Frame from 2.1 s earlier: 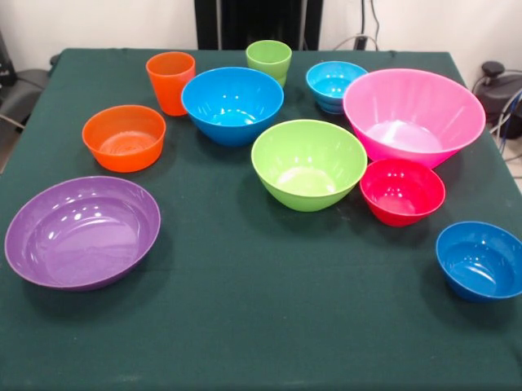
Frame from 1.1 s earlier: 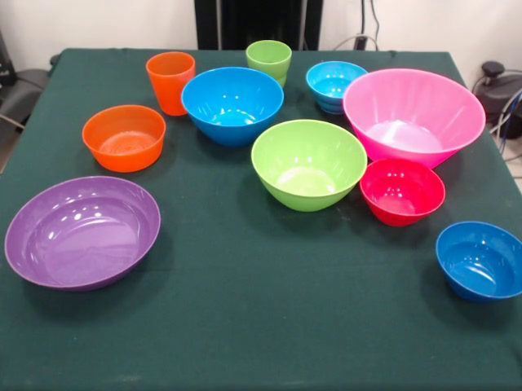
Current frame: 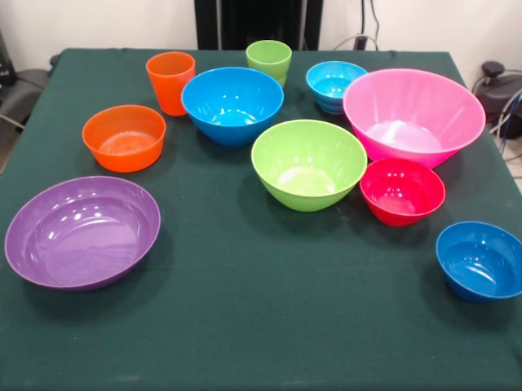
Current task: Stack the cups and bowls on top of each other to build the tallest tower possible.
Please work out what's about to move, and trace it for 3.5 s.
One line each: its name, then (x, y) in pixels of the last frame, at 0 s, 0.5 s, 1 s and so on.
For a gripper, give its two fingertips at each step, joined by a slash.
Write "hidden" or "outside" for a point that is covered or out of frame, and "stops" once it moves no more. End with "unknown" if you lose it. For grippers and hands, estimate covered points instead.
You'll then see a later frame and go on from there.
gripper: outside outside outside outside (330, 4)/(304, 7) (318, 20)/(293, 24) (326, 39)/(302, 44) (335, 49)/(310, 56)

